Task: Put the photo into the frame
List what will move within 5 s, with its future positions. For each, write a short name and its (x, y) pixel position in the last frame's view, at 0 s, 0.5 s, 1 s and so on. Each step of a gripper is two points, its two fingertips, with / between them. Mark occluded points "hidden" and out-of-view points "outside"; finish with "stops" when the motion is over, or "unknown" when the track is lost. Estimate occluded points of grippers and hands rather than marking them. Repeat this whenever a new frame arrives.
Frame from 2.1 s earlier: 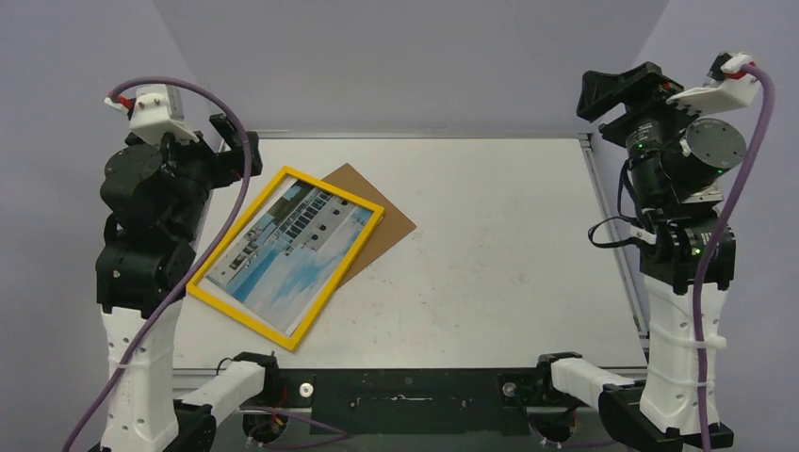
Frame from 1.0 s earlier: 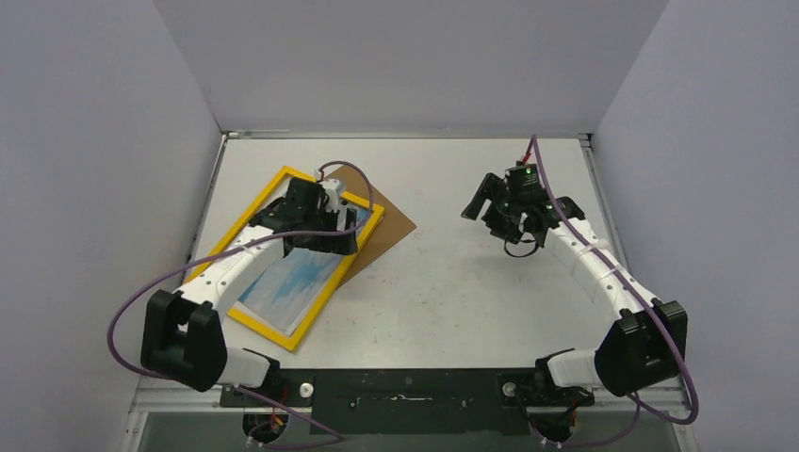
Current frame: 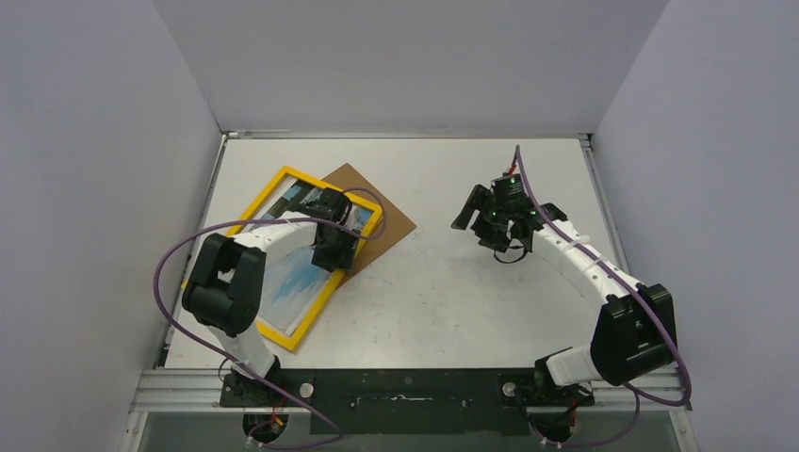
yellow picture frame: (287, 252) (288, 248) (288, 243) (287, 243) (285, 245) (282, 247) (269, 250) (286, 238) (356, 201) (440, 185) (512, 200)
robot's left gripper: (336, 271)/(350, 273) (340, 269)/(345, 270) (345, 243)/(350, 244) (343, 234)/(348, 234) (339, 232)/(344, 231) (331, 230)/(341, 229) (295, 189)/(330, 186) (269, 185)/(309, 183) (270, 188)/(310, 185) (290, 200)/(327, 198) (297, 201)/(334, 199)
robot's right gripper: (454, 226)/(478, 241) (454, 229)/(477, 244) (421, 235)/(449, 249) (348, 256)/(373, 263) (320, 266)/(337, 273) (313, 264)/(317, 265) (296, 262)/(301, 262) (311, 248)/(316, 248) (367, 205)/(372, 206) (491, 162)/(498, 164) (526, 185)/(534, 186)

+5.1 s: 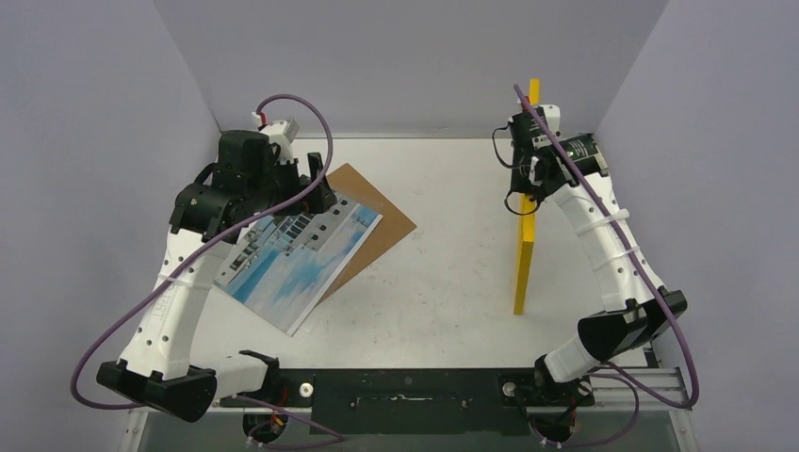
yellow picture frame: (528, 204) (511, 202) (500, 211) (492, 220) (491, 228) (491, 230) (484, 231) (474, 234) stops
robot's left gripper: (299, 200)/(335, 198) (300, 198)/(336, 196) (293, 196)/(330, 194) (287, 195)/(324, 192) (286, 203)/(323, 200) (289, 210)/(326, 208) (302, 221)/(336, 218) (321, 224)/(350, 217) (327, 220)/(346, 213) (300, 238)/(316, 231) (296, 230)/(308, 223)
robot's right gripper: (525, 186)/(532, 187) (497, 185)/(504, 184) (461, 227)/(467, 224) (442, 240)/(448, 237) (433, 255)/(442, 251) (430, 254)/(440, 252) (425, 255)/(431, 254) (409, 260)/(418, 259) (406, 224)/(419, 227) (359, 233)/(369, 239) (361, 218)/(370, 224)

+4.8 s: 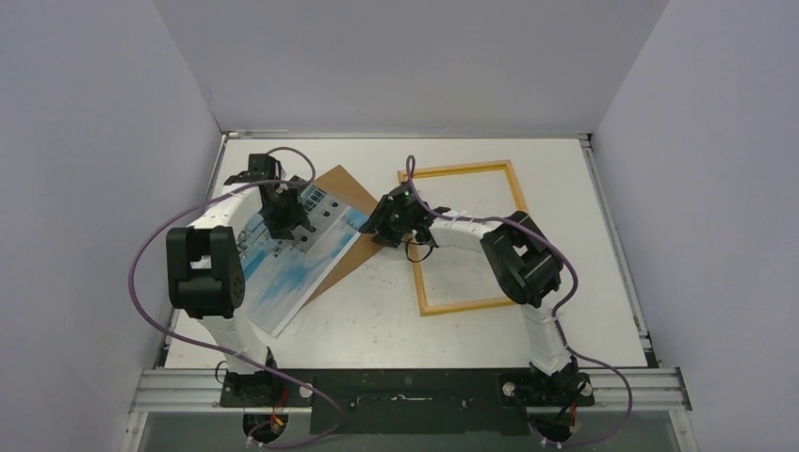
robot's left gripper: (297, 237)/(311, 230) (297, 220)/(308, 212) (284, 193)/(301, 181) (263, 184)/(285, 176) (270, 187)/(283, 180) (268, 187)/(285, 179) (273, 186)/(286, 179) (274, 183)/(285, 177) (292, 176)/(304, 169) (277, 183)/(296, 175) (275, 185)/(295, 177)
robot's right gripper: (360, 231)/(370, 238) (368, 210)/(378, 217) (368, 208)/(378, 215) (368, 206)/(378, 214) (366, 205)/(376, 214) (362, 204)/(372, 214) (358, 201)/(368, 212) (360, 200)/(368, 211) (368, 185)/(377, 196) (372, 208)/(384, 218) (366, 209)/(378, 219)

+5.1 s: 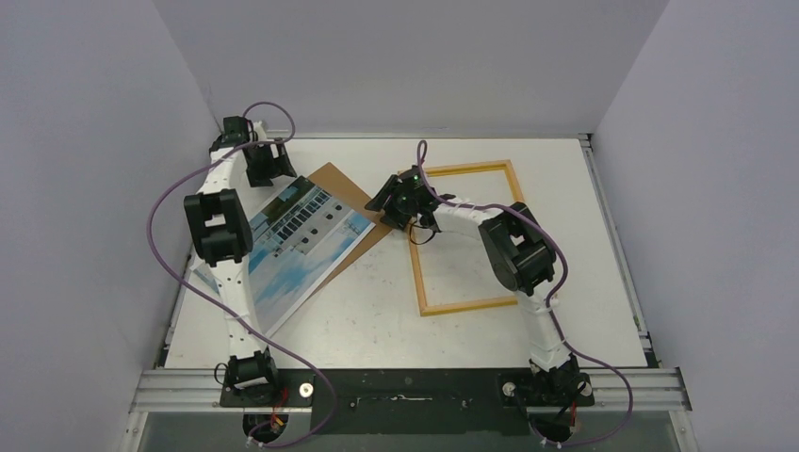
photo of building and sky: (285, 252) (285, 252) (285, 253) (287, 254) (289, 254) (293, 253) (295, 252) (296, 250) stops
brown backing board: (303, 241) (302, 241) (299, 241) (300, 241) (304, 242) (308, 243) (310, 244) (311, 245) (311, 247) stops
robot's left gripper: (275, 183)/(295, 175) (281, 179)/(292, 171) (283, 180)/(289, 171) (291, 182)/(293, 175) (297, 182)/(298, 178) (302, 181)/(303, 177) (307, 172)/(307, 170) (312, 173)/(312, 168) (314, 173)/(314, 168) (314, 178)/(315, 171) (320, 177)/(322, 172)

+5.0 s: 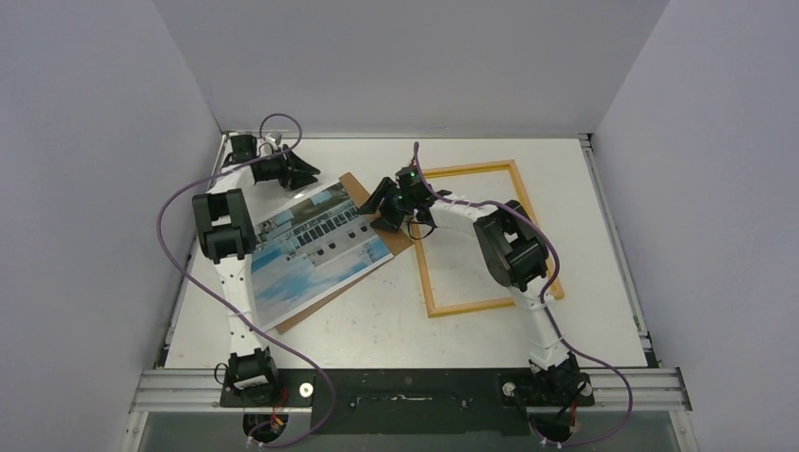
photo of building and sky: (301, 253) (306, 259) (312, 266) (315, 272) (316, 275) stops
brown backing board: (315, 252) (320, 259) (325, 267) (328, 273) (328, 278) (330, 283) stops
clear plastic sheet: (300, 251) (305, 256) (310, 263) (314, 269) (315, 273) stops
robot's left gripper: (319, 177)/(321, 172) (328, 182)/(330, 179) (330, 188)/(332, 186) (336, 194)/(336, 194) (338, 196)/(338, 196) (342, 201)/(342, 201) stops
robot's right gripper: (358, 215)/(369, 225) (358, 216)/(369, 225) (357, 216)/(368, 224) (357, 214)/(370, 221) (358, 196)/(371, 202) (352, 189)/(364, 194) (353, 191)/(361, 195) (350, 190)/(361, 195) (354, 192)/(359, 193) (345, 187)/(352, 189) (348, 195)/(353, 197)

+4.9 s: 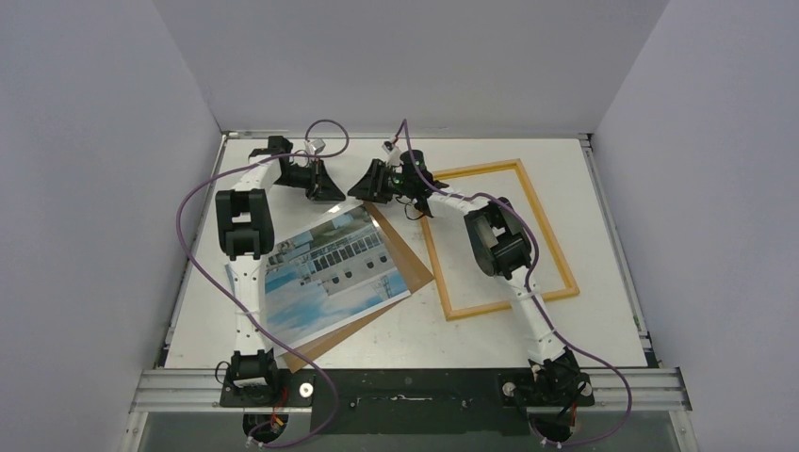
photo of building and sky: (320, 278) (321, 278) (324, 270) (330, 259) (338, 247) (344, 238) (342, 243) (332, 264) (324, 280) (321, 287) (323, 290)
clear plastic sheet: (318, 276) (320, 274) (324, 266) (330, 255) (338, 244) (344, 235) (342, 239) (337, 246) (333, 252) stops
robot's left gripper: (346, 197)/(346, 197) (347, 197)/(347, 197) (343, 186)/(348, 180) (335, 156)/(342, 151) (329, 142)/(338, 140) (349, 160)/(358, 159) (352, 154)/(354, 155) (353, 152)/(353, 153) (353, 153)/(353, 154) (355, 154)/(356, 156) (360, 159)/(360, 159)
robot's right gripper: (347, 194)/(353, 196) (352, 196)/(352, 196) (353, 189)/(353, 189) (357, 156)/(357, 156) (359, 147)/(359, 147) (358, 137)/(358, 137) stops

